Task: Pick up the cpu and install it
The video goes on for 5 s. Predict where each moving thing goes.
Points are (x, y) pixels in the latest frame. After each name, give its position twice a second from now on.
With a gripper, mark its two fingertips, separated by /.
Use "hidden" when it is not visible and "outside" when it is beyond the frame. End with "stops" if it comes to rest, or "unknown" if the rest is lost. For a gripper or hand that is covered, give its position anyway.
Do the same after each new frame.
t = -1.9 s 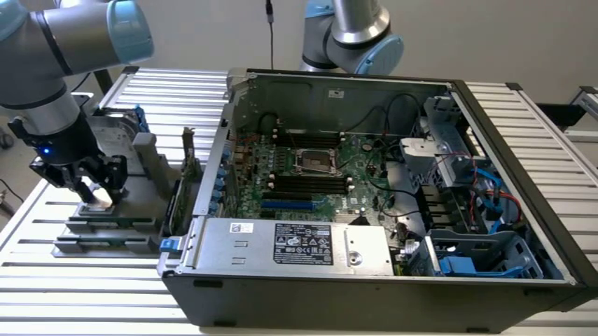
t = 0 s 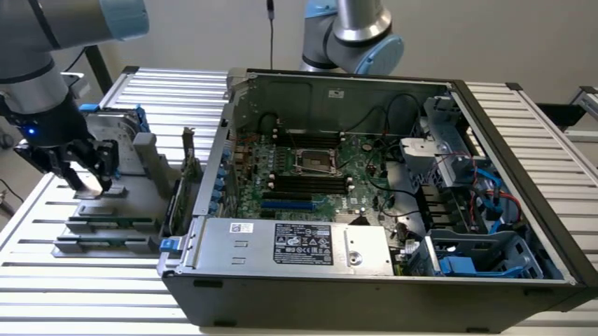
silver square CPU: (91, 187) (84, 178) (79, 169) (76, 160) (76, 150) (79, 138) (86, 127) (98, 118) (111, 109) (126, 104) (143, 102)
gripper: (107, 189)/(80, 188) (101, 180)/(73, 179) (97, 171)/(68, 170) (95, 161)/(65, 160) (96, 150)/(65, 149) (101, 139)/(68, 138) (108, 127)/(75, 125) (118, 115)/(83, 113) (132, 108)/(98, 106) (149, 103)/(115, 102) (166, 101)/(132, 99)

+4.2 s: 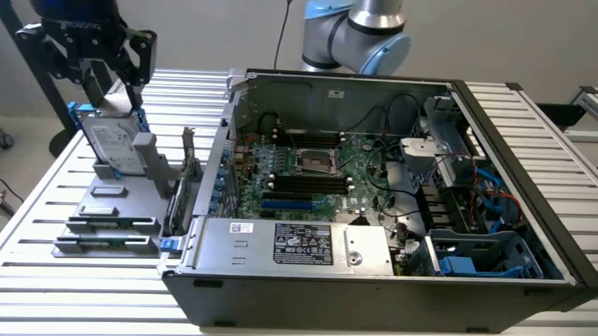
silver square CPU: (116, 105) (133, 103) (149, 101) (166, 99) (188, 99) (205, 99) (221, 98) (236, 98) (250, 97) (265, 96) (279, 95)
gripper: (139, 106)/(105, 104) (156, 102)/(122, 101) (172, 100)/(138, 99) (189, 100)/(156, 98) (206, 100)/(172, 98) (222, 100)/(189, 98) (239, 100)/(206, 98) (256, 100)/(224, 98) (270, 99)/(240, 98) (282, 99)/(253, 97) (293, 98)/(265, 97)

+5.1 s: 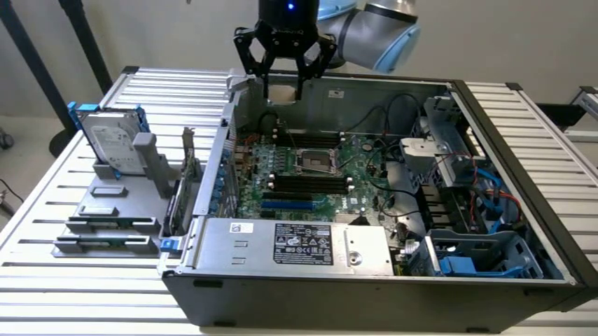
silver square CPU: (281, 95) (290, 95) (298, 96) (305, 98) (310, 103) (315, 108) (316, 112) (317, 116) (318, 120) (318, 123) (319, 128)
gripper: (295, 98)/(267, 97) (304, 97)/(277, 96) (312, 98)/(286, 97) (318, 102)/(292, 101) (323, 106)/(298, 105) (327, 111)/(302, 110) (329, 115)/(305, 114) (330, 119)/(306, 118) (331, 124)/(307, 122) (331, 128)/(307, 126) (330, 132)/(307, 130)

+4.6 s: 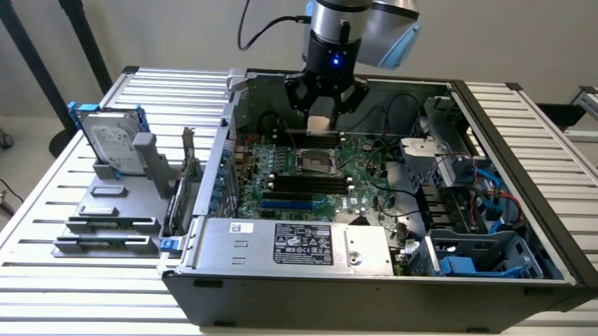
silver square CPU: (319, 124) (319, 128) (319, 133) stops
gripper: (331, 128)/(307, 127) (330, 133)/(307, 132) (330, 137)/(307, 136) stops

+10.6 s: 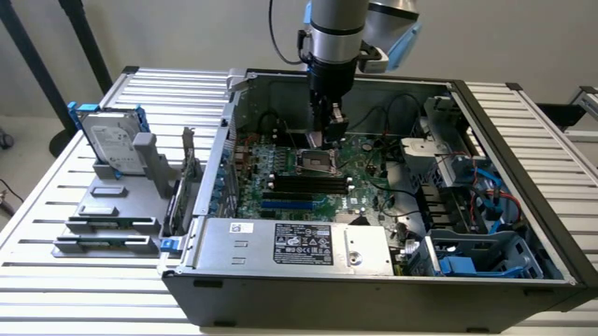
silver square CPU: (319, 138) (319, 139) (318, 140) (318, 142) (318, 144) (317, 147) (317, 149) (316, 151) (316, 153) stops
gripper: (326, 150)/(320, 134) (325, 151)/(321, 135) (324, 152)/(321, 137) (323, 154)/(321, 138) (321, 157)/(320, 141) (321, 159)/(320, 143) (320, 161)/(319, 145) (320, 163)/(319, 148) stops

